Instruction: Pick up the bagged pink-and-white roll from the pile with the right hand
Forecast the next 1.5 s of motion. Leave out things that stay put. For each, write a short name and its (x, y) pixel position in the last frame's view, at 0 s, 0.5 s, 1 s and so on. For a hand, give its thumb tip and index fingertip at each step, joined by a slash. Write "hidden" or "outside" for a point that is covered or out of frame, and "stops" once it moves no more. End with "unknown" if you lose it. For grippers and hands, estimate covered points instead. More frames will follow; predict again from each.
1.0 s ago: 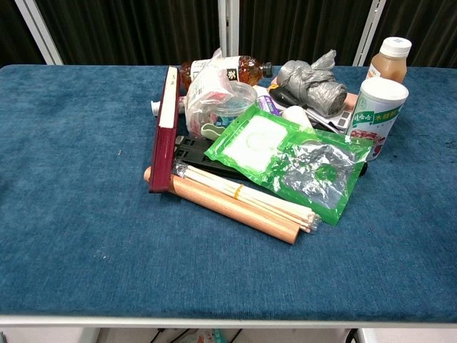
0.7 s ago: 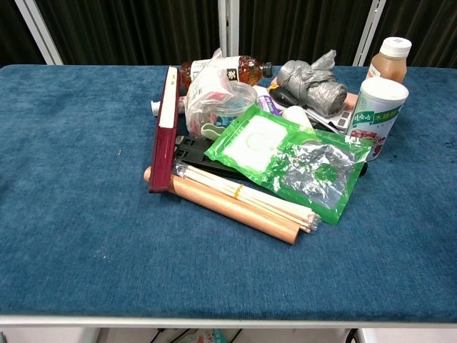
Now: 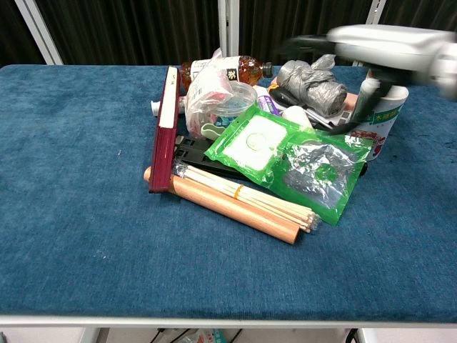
bagged pink-and-white roll: (208, 94) (207, 96) (180, 86) (191, 53)
amber tea bottle with black cap: (226, 72) (226, 72) hidden (232, 59)
right robot hand: (330, 132)/(280, 51) (225, 114)/(186, 55) (196, 81)/(190, 60) (210, 28)/(223, 17)

